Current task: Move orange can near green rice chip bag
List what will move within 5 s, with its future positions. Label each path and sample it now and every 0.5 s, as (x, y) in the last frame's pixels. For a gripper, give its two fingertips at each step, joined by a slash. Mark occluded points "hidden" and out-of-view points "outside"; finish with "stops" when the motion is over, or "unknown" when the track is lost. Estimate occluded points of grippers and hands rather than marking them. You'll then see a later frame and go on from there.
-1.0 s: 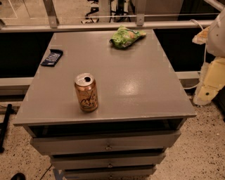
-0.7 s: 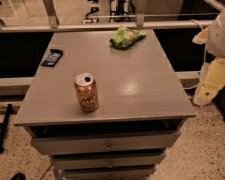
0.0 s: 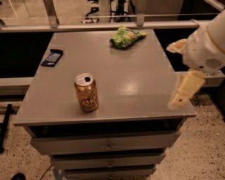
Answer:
orange can: (86, 93) (86, 93) (86, 93) (86, 93) (86, 93) (88, 90) (93, 81) (115, 62) (122, 56) (133, 41) (154, 19)
robot gripper: (172, 106)/(168, 49) (133, 107)/(132, 56) (107, 106)/(108, 59) (98, 107)/(99, 63) (90, 105)/(92, 70) (87, 99)/(91, 74) (92, 90)/(96, 70) (114, 71)/(118, 51) (121, 65)/(126, 46) (131, 51)/(137, 30) (151, 29)/(157, 9)

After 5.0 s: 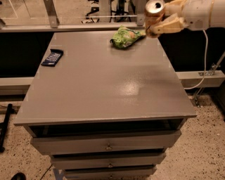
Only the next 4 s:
orange can: (154, 19) (156, 20) (158, 22) (158, 24) (156, 30) (153, 33) (151, 34) (149, 34) (148, 34)
robot gripper: (151, 29)/(157, 9) (153, 29)/(159, 12) (154, 29)/(160, 16) (154, 31)/(160, 20) (152, 36)/(157, 25) (149, 38)/(155, 28) (146, 40)/(154, 28) (142, 42)/(154, 27) (146, 43)/(164, 23)

